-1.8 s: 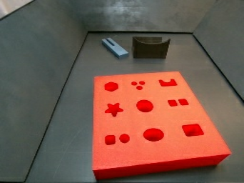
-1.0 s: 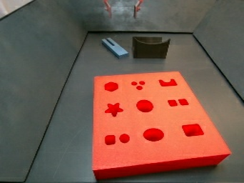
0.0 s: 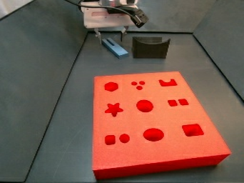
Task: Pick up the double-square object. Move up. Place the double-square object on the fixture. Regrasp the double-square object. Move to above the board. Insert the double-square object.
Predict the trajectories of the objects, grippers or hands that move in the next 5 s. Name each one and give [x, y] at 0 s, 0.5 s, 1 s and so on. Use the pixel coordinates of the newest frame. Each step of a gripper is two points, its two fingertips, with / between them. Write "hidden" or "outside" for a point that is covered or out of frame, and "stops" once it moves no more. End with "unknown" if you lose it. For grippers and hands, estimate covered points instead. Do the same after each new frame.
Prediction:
blue double-square peg: [115, 48] [115, 48] [114, 48] [112, 48] [112, 47] [112, 41] [112, 29] [112, 15] [112, 7] [117, 7] [125, 12]
gripper: [122, 42]/[103, 43] [119, 44]/[100, 46] [116, 44]/[104, 45] [114, 44]/[106, 45] [113, 44]/[105, 44] [113, 37]/[105, 37] [114, 26]/[104, 26] [113, 13]/[104, 13] outside [123, 6]/[111, 6] [135, 11]/[122, 10]

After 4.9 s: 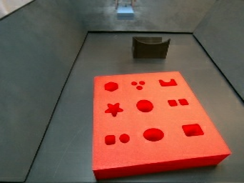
blue double-square peg: [125, 12] hidden hidden hidden hidden hidden [153, 37] [152, 40] stops
gripper: [133, 10]/[121, 10] [144, 13]/[132, 12] [151, 5]/[140, 5] [156, 2]/[145, 2] [157, 14]/[146, 14] [155, 33]/[145, 33] [155, 46]/[146, 46] [162, 42]/[141, 41] [165, 27]/[143, 27] [169, 17]/[145, 16] outside

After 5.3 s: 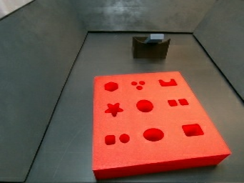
blue double-square peg: [152, 40] [152, 40] [152, 40] [152, 40] [152, 40] [152, 40] [152, 40] [152, 40] hidden [158, 20] [159, 1]
gripper: outside outside outside outside outside outside [169, 18]/[143, 17] [166, 35]/[142, 36] [159, 43]/[148, 43] [163, 24]/[152, 24] [169, 3]/[158, 2]

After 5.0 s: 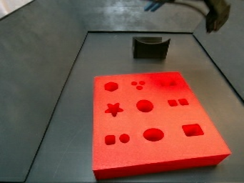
blue double-square peg: [159, 1] hidden hidden hidden hidden hidden [146, 11] [156, 21] [174, 37] [182, 49] [188, 60]
gripper: [169, 3]/[158, 2] outside outside outside outside outside outside [172, 11]/[149, 10] [189, 30]/[167, 30] [198, 46]/[176, 46] [205, 52]/[184, 52]

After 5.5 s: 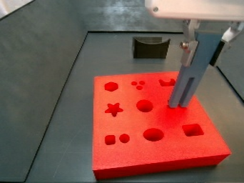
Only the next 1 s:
blue double-square peg: [194, 70] [196, 70] [191, 86]
gripper: [209, 64]/[189, 64] [210, 64]/[190, 64] [204, 81]/[186, 80]

